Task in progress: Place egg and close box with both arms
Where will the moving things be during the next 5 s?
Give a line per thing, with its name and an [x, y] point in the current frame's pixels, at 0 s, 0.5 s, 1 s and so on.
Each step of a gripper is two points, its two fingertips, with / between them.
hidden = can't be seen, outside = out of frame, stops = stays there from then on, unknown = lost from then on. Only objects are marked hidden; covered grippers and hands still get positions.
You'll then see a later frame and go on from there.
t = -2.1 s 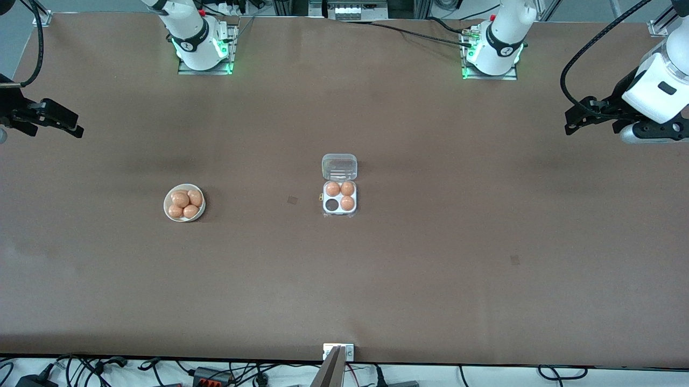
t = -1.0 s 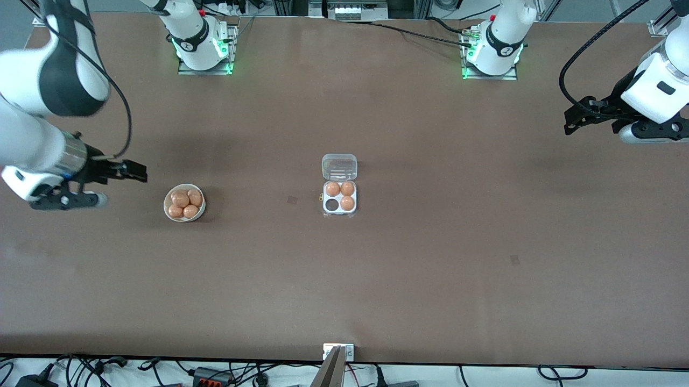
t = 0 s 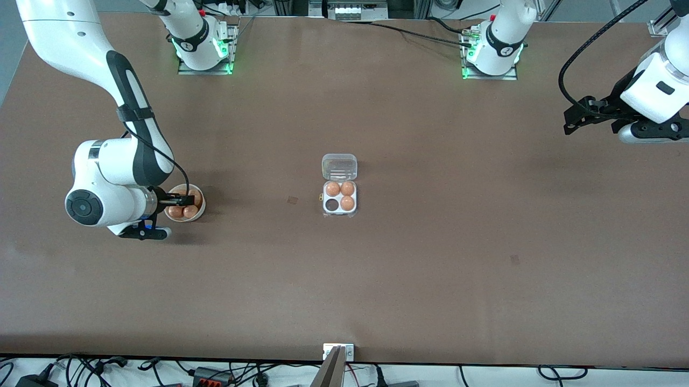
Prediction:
brown egg: [181, 200] [181, 200] [181, 200] [233, 212] [299, 210] [330, 204] stops
robot's left gripper: [567, 131]/[611, 130] [567, 131]/[611, 130] [567, 131]/[611, 130] [567, 131]/[611, 130] [567, 131]/[611, 130] [567, 131]/[611, 129] [566, 130]/[611, 129] [568, 130]/[612, 129] [563, 127]/[606, 126] [548, 142]/[586, 141] [503, 135]/[512, 136]
robot's right gripper: [160, 195]/[189, 196] [166, 195]/[189, 197] [173, 195]/[187, 196] [218, 207]/[234, 206] [292, 208]/[307, 206] [321, 196]/[335, 196] [322, 195]/[336, 195] [320, 195]/[339, 195] [278, 203]/[312, 205] [156, 213]/[193, 218] [109, 211]/[145, 219]

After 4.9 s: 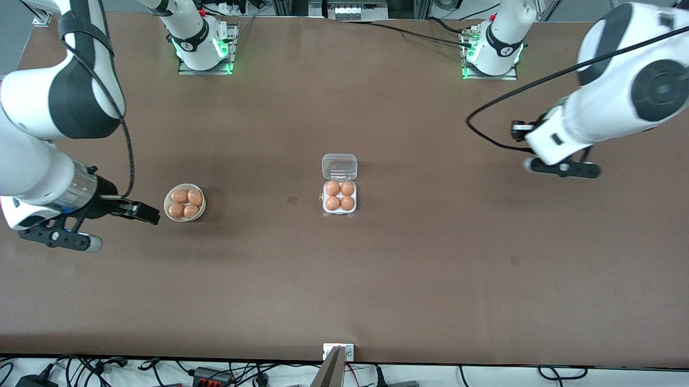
clear plastic egg box lid: [339, 166] [339, 166] [339, 166] [339, 168] [339, 179] [339, 195] stops
robot's left gripper: [517, 137]/[531, 139] [439, 128]/[440, 128] [364, 127]/[364, 128] [338, 138]/[339, 138] [343, 178]/[344, 178] [355, 173]/[355, 173] [435, 164]/[437, 164] [510, 162]/[530, 169] [555, 137]/[596, 148] [530, 141]/[571, 146] [557, 155]/[600, 154]
robot's right gripper: [117, 211]/[153, 219] [47, 190]/[85, 200] [31, 172]/[71, 179] [38, 145]/[79, 148] [41, 150]/[82, 153] [41, 149]/[82, 151] [44, 148]/[85, 150] [45, 142]/[86, 145] [47, 140]/[88, 142] [41, 129]/[82, 132] [46, 124]/[87, 126]

